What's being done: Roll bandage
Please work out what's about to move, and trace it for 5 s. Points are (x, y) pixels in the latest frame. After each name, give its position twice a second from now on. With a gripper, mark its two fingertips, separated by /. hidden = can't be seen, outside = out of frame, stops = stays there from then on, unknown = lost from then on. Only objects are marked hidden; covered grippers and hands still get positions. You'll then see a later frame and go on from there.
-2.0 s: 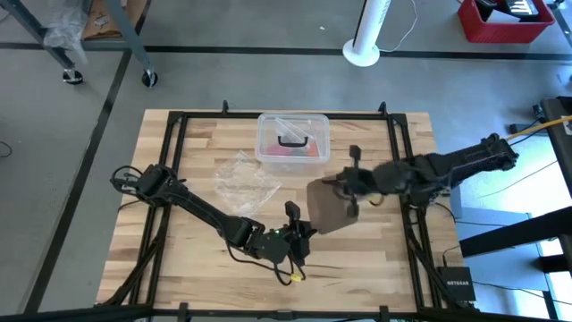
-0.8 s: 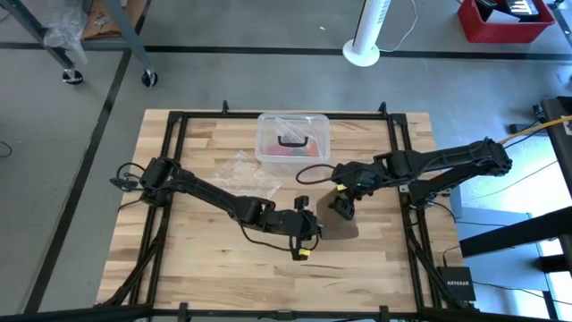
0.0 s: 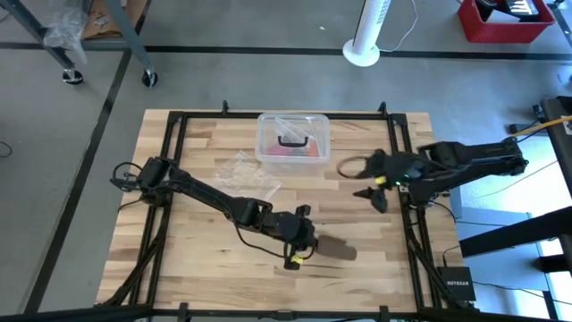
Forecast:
brown elastic bandage: (336, 248) (346, 224) (343, 224) (347, 222) (352, 223) (351, 219) (347, 216) (349, 222) (340, 209) (329, 206) (335, 221)
robot's left gripper: (321, 245)/(321, 245) (329, 222)/(329, 222) (326, 221)/(326, 221) (328, 221)/(328, 221) (335, 230)/(335, 230) (335, 217)/(335, 217) (322, 204)/(322, 204) (323, 197)/(323, 197) (324, 211)/(324, 211) (322, 215)/(322, 215) (324, 220)/(324, 220)
robot's right gripper: (353, 194)/(356, 178) (360, 211)/(358, 194) (363, 227)/(359, 210) (349, 226)/(347, 211) (344, 217)/(343, 216) (341, 223)/(341, 223) (350, 237)/(350, 236) (354, 256)/(354, 255) (330, 204)/(330, 203) (319, 195)/(320, 188) (323, 200)/(328, 186)

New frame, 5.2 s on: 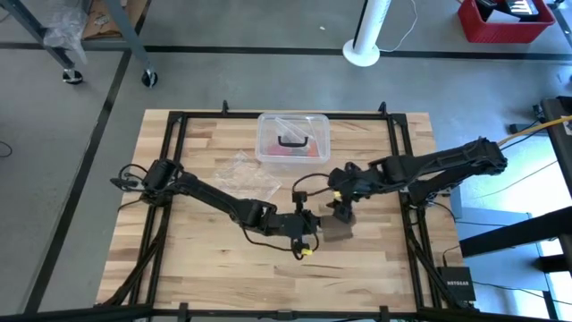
brown elastic bandage: (337, 227) (339, 232) (343, 229) (347, 231) (351, 234) (354, 236) (352, 236) (350, 236) (352, 239) (357, 243) (359, 243)
robot's left gripper: (322, 221)/(322, 221) (321, 231)/(321, 231) (326, 227)/(326, 227) (331, 231)/(331, 232) (334, 230)/(334, 230) (338, 234)/(338, 234) (332, 235)/(332, 235) (332, 234)/(332, 234) (332, 232)/(332, 232) (334, 237)/(334, 237) (341, 247)/(341, 247)
robot's right gripper: (327, 205)/(332, 190) (363, 228)/(361, 210) (353, 236)/(351, 220) (349, 229)/(350, 213) (349, 229)/(349, 227) (347, 229)/(347, 228) (354, 240)/(352, 231) (361, 239)/(357, 225) (358, 237)/(353, 223) (351, 231)/(351, 230) (347, 228)/(347, 227)

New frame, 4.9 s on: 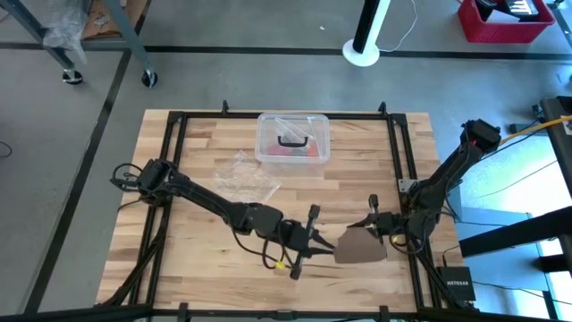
brown elastic bandage: (360, 246) (355, 233) (352, 223) (350, 221) stops
robot's left gripper: (339, 254)/(339, 254) (336, 224)/(336, 224) (334, 209)/(334, 209) (332, 209)/(332, 209) (332, 213)/(332, 213) (330, 226)/(330, 226) (329, 227)/(329, 227) (329, 227)/(329, 227) (330, 226)/(330, 227) (332, 214)/(332, 214) (329, 211)/(329, 211)
robot's right gripper: (347, 228)/(347, 227) (347, 233)/(347, 232) (348, 236)/(348, 235) (348, 240)/(348, 236) (349, 243)/(347, 235) (350, 232)/(350, 224) (356, 231)/(354, 218) (352, 231)/(351, 221) (351, 225)/(351, 224) (352, 235)/(352, 234) (357, 246)/(357, 246)

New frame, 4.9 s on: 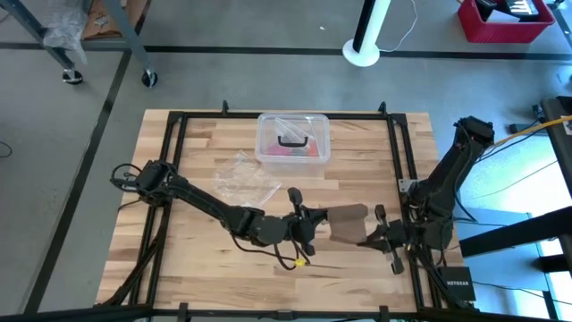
brown elastic bandage: (348, 222) (348, 228) (346, 225) (344, 224) (337, 225) (334, 230) (340, 233) stops
robot's left gripper: (330, 210)/(330, 210) (329, 217)/(329, 217) (330, 225)/(330, 225) (328, 225)/(328, 225) (328, 219)/(328, 219) (330, 226)/(330, 227) (325, 230)/(325, 230) (323, 232)/(323, 232) (324, 233)/(324, 234) (323, 238)/(324, 248) (332, 221)/(334, 229)
robot's right gripper: (357, 244)/(357, 244) (359, 248)/(359, 247) (354, 229)/(354, 228) (345, 220)/(346, 212) (342, 228)/(342, 217) (343, 229)/(343, 219) (342, 237)/(341, 227) (345, 230)/(345, 221) (345, 229)/(345, 220) (347, 242)/(345, 232) (350, 245)/(349, 236)

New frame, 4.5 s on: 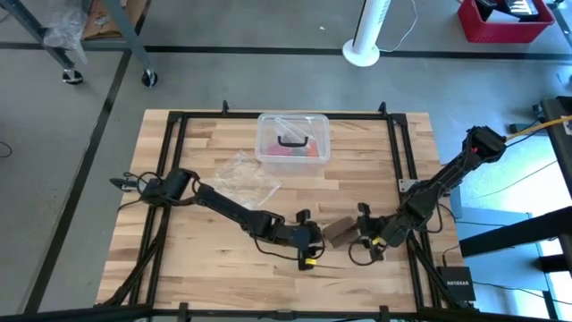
brown elastic bandage: (341, 232) (341, 234) (341, 236) (341, 236) (341, 236) (342, 245) (342, 245) (341, 241) stops
robot's left gripper: (323, 238)/(324, 248) (332, 221)/(334, 229) (332, 220)/(334, 228) (332, 220)/(334, 228) (332, 220)/(334, 228) (332, 220)/(334, 228) (332, 223)/(334, 231) (333, 241)/(334, 250) (330, 240)/(332, 248) (328, 240)/(330, 248) (328, 242)/(329, 244)
robot's right gripper: (347, 242)/(345, 232) (350, 245)/(349, 236) (352, 256)/(350, 247) (349, 253)/(348, 244) (350, 252)/(349, 243) (355, 269)/(351, 260) (349, 262)/(347, 252) (347, 252)/(345, 243) stops

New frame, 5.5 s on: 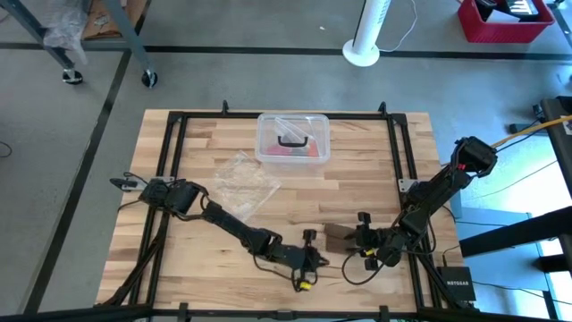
robot's left gripper: (329, 261)/(329, 261) (329, 245)/(330, 251) (329, 239)/(330, 248) (330, 247)/(330, 250) (326, 264)/(326, 266) (326, 267)/(325, 273) (336, 226)/(337, 235) stops
robot's right gripper: (345, 248)/(345, 239) (345, 248)/(345, 239) (345, 248)/(344, 238) (345, 248)/(344, 238) (345, 247)/(345, 238) (346, 248)/(345, 238) (346, 248)/(345, 238) (348, 261)/(346, 251) (344, 255)/(343, 245) (348, 275)/(345, 266) (346, 271)/(343, 262)

